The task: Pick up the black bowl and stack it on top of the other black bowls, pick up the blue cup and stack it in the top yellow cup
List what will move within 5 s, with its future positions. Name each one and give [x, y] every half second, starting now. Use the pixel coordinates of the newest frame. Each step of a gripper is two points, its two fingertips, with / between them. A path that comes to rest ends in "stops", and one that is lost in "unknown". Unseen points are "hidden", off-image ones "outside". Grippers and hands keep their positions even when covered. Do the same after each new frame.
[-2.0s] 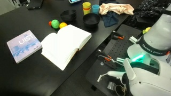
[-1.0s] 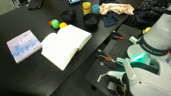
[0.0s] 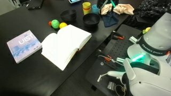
black bowl: [91, 20] [91, 20] [91, 20] [91, 20] [88, 21] [85, 22] [81, 13] [72, 6] [67, 10] [68, 13] [68, 14]
gripper: [111, 11]/[101, 13] [108, 18]/[98, 18] [104, 20]/[96, 20] [101, 22]/[98, 22] [97, 21]/[96, 21] [95, 18]/[93, 19] [91, 8]/[90, 8] [83, 2]/[81, 2] [76, 8]/[75, 7] [76, 12]/[74, 12] [80, 8]/[73, 8]

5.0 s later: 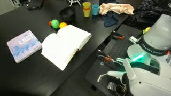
gripper: [80, 8]/[73, 8] outside/[82, 2] outside/[93, 1] [108, 2]/[99, 3] [106, 7]/[98, 7] [105, 10]/[98, 9] [101, 11]/[99, 10] [99, 10]/[98, 10] [99, 6]/[98, 6] [101, 8]/[98, 8] [102, 8]/[95, 8]

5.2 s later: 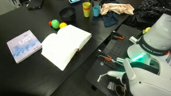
blue cup: [96, 11] [96, 11] [96, 11] [97, 11] [96, 11] [95, 10] [93, 9] [93, 7] [91, 4] [89, 0] [85, 0]
gripper: [101, 8]/[93, 7] [101, 9]/[94, 8] [101, 8]/[94, 6] [101, 9]/[93, 7] [100, 11]/[93, 8] [98, 11]/[95, 10] [96, 10]/[95, 10] [97, 7]/[96, 7] outside outside outside

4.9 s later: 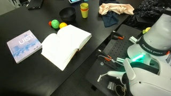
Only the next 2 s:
blue cup: [85, 0] [84, 0] [84, 0] [84, 2] [85, 5]

